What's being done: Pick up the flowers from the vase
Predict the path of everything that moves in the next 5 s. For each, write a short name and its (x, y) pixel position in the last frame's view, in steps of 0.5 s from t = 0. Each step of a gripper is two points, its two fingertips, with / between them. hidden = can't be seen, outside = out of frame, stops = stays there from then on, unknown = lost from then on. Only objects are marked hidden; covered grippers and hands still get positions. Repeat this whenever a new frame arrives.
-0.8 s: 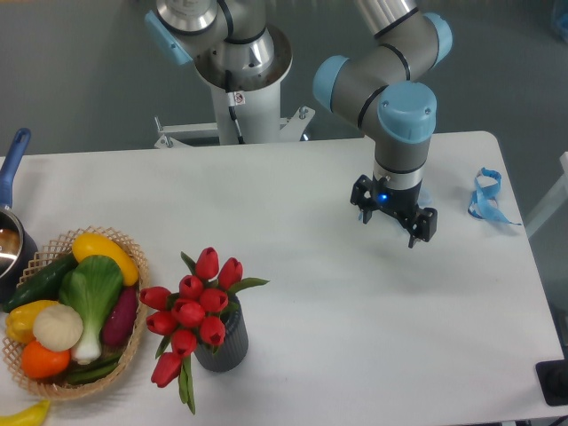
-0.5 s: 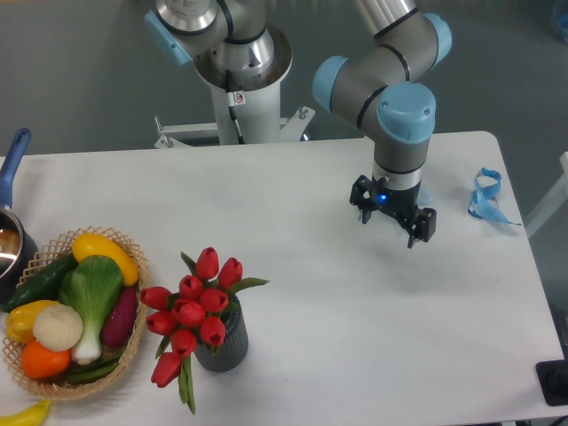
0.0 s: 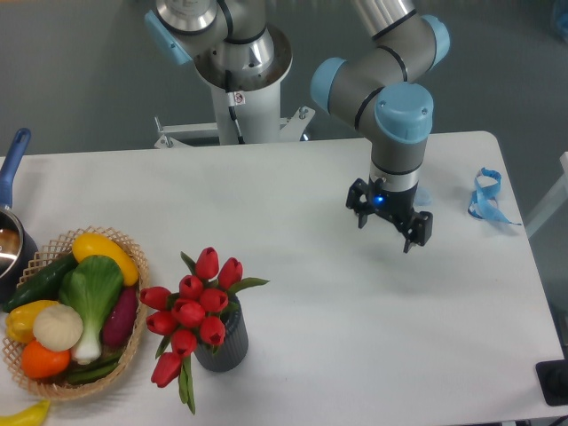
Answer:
red tulip bouquet: (196, 318) (196, 318) (196, 318) (196, 318) (196, 318) (196, 318) (196, 318) (196, 317) (196, 318) (196, 319) (193, 307)
gripper: (404, 248)/(362, 226) (376, 269)/(332, 245) (316, 281)/(271, 247) (284, 283)/(242, 242) (258, 298)/(220, 254) (245, 320)/(210, 274) (235, 334)/(202, 286) (220, 337)/(189, 289) (202, 334)/(186, 308) (199, 332)/(188, 313) (196, 323)/(183, 304)

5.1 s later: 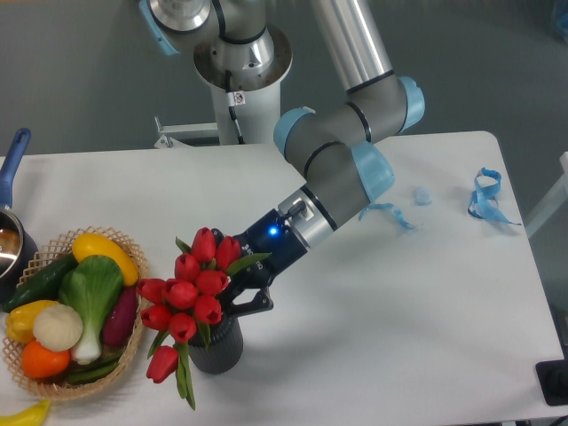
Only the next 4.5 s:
red tulip bouquet: (193, 304) (194, 295) (206, 287) (220, 277) (251, 269) (296, 268) (367, 284) (407, 300) stops
gripper: (195, 319)/(183, 300) (197, 313)/(183, 293) (203, 312)/(188, 291) (214, 299)/(197, 277) (217, 289)/(201, 267) (251, 287)/(233, 265) (354, 297)/(333, 281) (400, 315)/(378, 305) (414, 292)/(393, 287) (414, 280)/(394, 276)

